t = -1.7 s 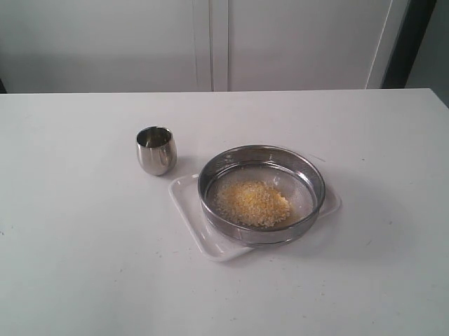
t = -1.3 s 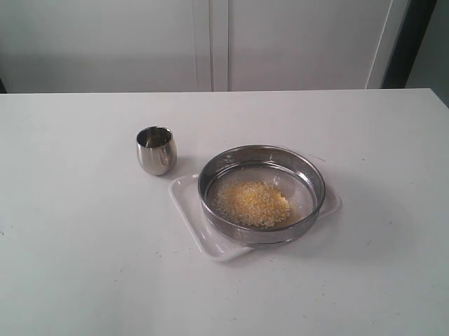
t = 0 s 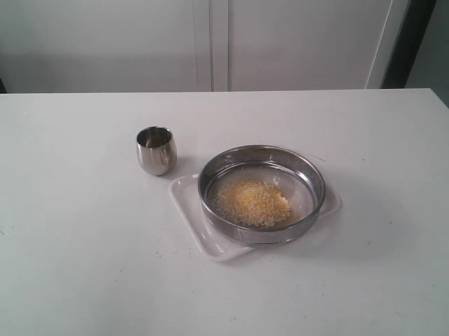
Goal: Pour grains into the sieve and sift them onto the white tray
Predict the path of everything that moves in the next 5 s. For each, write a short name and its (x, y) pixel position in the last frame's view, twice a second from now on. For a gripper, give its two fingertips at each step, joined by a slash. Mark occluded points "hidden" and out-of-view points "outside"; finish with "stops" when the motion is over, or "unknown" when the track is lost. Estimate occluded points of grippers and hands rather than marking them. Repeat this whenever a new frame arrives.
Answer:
round metal sieve: (262, 195) (262, 195) (262, 195) (262, 195) (262, 195) (262, 195) (262, 195) (262, 195) (261, 198) (257, 181) (257, 170)
yellow grains: (253, 204) (253, 204) (253, 204) (253, 204) (253, 204) (253, 204) (253, 204) (253, 204) (253, 207) (250, 192) (250, 182)
robot's right gripper: outside outside outside (436, 139)/(436, 139) (364, 148)/(364, 148) (315, 165)/(327, 165) (307, 181)/(327, 181) (302, 193)/(321, 194) (307, 192)/(312, 192) (303, 180)/(309, 181) (297, 167)/(303, 168)

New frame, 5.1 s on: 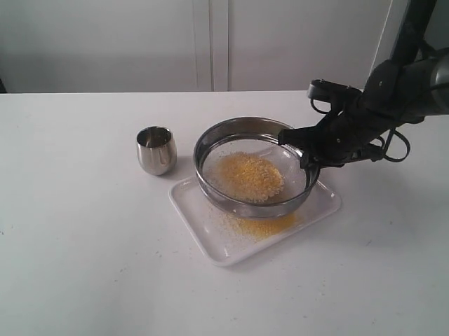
round metal sieve: (257, 168) (257, 176) (259, 173) (263, 168) (267, 171) (260, 167) (264, 165) (264, 161) (259, 160) (264, 154) (262, 155)
yellow grains: (250, 181) (251, 188) (253, 187) (256, 184) (257, 187) (257, 186) (257, 188) (256, 189) (255, 191) stops
robot's right gripper: (300, 166)/(306, 167) (299, 167)/(305, 168) (303, 156)/(309, 157) (302, 161)/(308, 161) (313, 163)/(319, 163) (307, 158)/(312, 159) (311, 160)/(316, 160) (302, 165)/(307, 166) (305, 149)/(310, 150) (300, 155)/(305, 155) (314, 147)/(319, 148)

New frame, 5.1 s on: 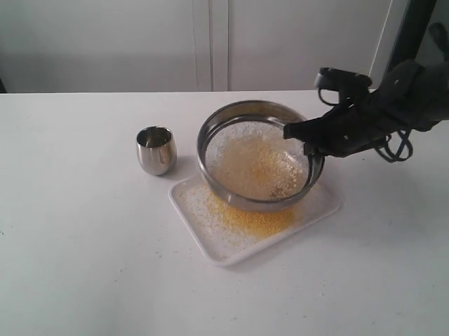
round metal sieve: (261, 156) (257, 150) (254, 152) (257, 152) (264, 149) (262, 151) (262, 154) (272, 146) (270, 146) (260, 153) (260, 161)
robot's right gripper: (306, 151)/(311, 152) (300, 149)/(305, 150) (290, 154)/(295, 154) (306, 144)/(311, 145) (307, 151)/(312, 152) (298, 154)/(303, 154) (312, 143)/(317, 144) (305, 150)/(310, 150) (314, 159)/(319, 159) (310, 151)/(315, 152) (307, 157)/(312, 157)

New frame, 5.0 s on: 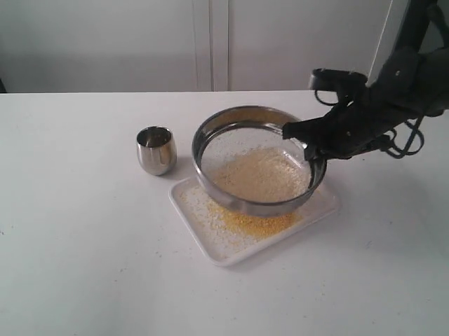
round metal sieve: (260, 161) (256, 163) (254, 164) (260, 158) (263, 144) (262, 152) (259, 152) (262, 158) (270, 170) (292, 175) (320, 164)
robot's right gripper: (307, 157)/(312, 157) (305, 159)/(310, 160) (321, 150)/(326, 152) (313, 152)/(318, 153) (305, 153)/(310, 154) (309, 156)/(314, 157) (309, 154)/(314, 155) (311, 156)/(316, 158) (323, 167)/(329, 169) (345, 167)/(352, 167) (380, 160)/(386, 162)

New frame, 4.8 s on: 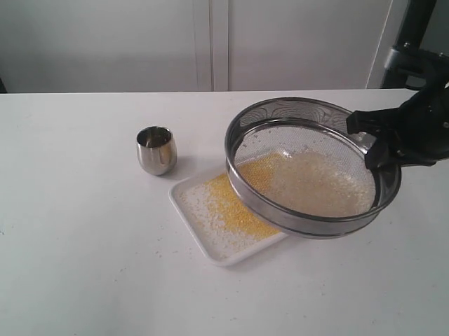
round metal sieve: (313, 168) (334, 155) (347, 139) (342, 118) (344, 117) (343, 127) (342, 132) (343, 137) (346, 143) stops
robot's right gripper: (370, 162)/(376, 164) (401, 151)/(407, 153) (404, 155)/(410, 157) (394, 132)/(398, 135) (391, 142)/(395, 144) (390, 149)/(394, 152) (390, 149)/(394, 152) (387, 146)/(398, 152) (379, 142)/(405, 156) stops

